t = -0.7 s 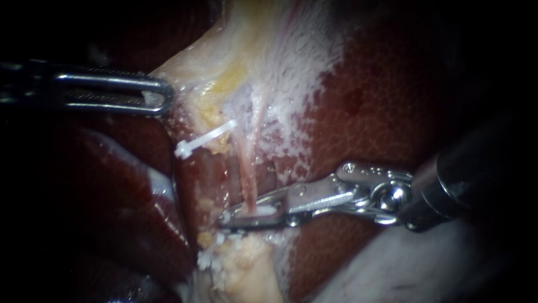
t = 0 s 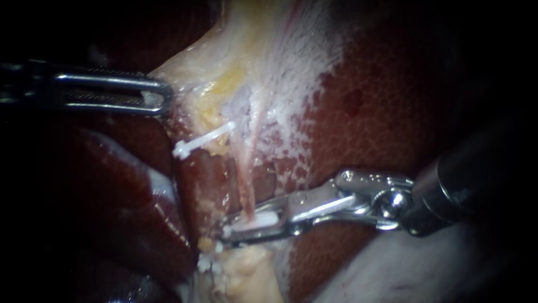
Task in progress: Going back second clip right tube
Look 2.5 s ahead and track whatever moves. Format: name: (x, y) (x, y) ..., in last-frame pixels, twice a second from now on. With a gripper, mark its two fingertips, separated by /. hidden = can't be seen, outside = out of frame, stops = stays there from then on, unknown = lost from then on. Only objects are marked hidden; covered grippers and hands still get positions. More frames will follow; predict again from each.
curved white surgical clip: (251, 223) (253, 221) (253, 221) (253, 220) (258, 220) (265, 220)
thin white surgical clip: (204, 140) (204, 140) (202, 140) (200, 139) (208, 140) (230, 148)
pale gallbladder tissue: (233, 72) (233, 72) (231, 72) (231, 71) (237, 72) (249, 76)
left gripper: (171, 92)/(169, 104) (170, 93)/(167, 104) (168, 93)/(165, 105) (167, 91)/(165, 103) (178, 91)/(176, 103) (201, 102)/(198, 113)
right gripper: (225, 220)/(222, 241) (232, 201)/(235, 250) (258, 178)/(264, 235) (302, 161)/(307, 220) (326, 151)/(330, 213) (329, 155)/(333, 217)

